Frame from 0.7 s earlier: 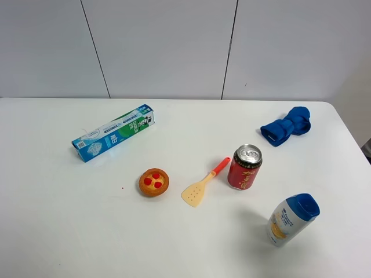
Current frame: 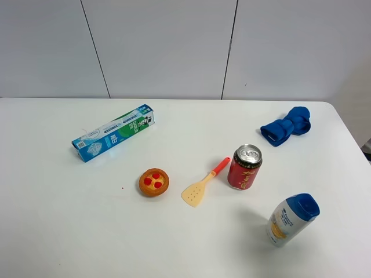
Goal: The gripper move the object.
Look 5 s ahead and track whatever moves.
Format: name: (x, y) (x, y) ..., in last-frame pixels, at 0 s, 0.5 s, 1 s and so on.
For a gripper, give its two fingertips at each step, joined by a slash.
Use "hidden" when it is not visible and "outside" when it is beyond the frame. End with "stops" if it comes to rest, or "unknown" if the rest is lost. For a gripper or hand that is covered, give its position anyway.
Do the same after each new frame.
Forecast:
rolled blue cloth: (286, 126) (286, 126) (286, 126) (286, 126) (286, 126) (287, 126) (283, 122) (250, 94) (207, 89) (179, 107) (179, 133)
black robot gripper: outside outside outside (301, 87)/(340, 111) (285, 106)/(317, 128) (275, 121)/(298, 140) (278, 119)/(286, 126) (243, 98)/(251, 100) (200, 97)/(207, 98) (174, 114)/(183, 113) (173, 139)/(183, 137)

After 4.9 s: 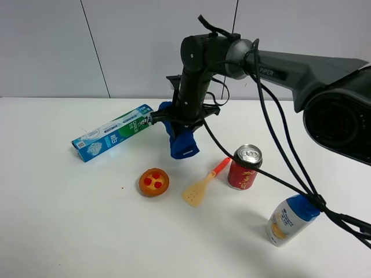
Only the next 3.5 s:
rolled blue cloth: (179, 131) (182, 144) (184, 153) stops
black robot gripper: (173, 137)/(183, 136) (175, 148)/(186, 145) (173, 131)/(196, 128) (168, 94)/(209, 90) outside outside outside outside

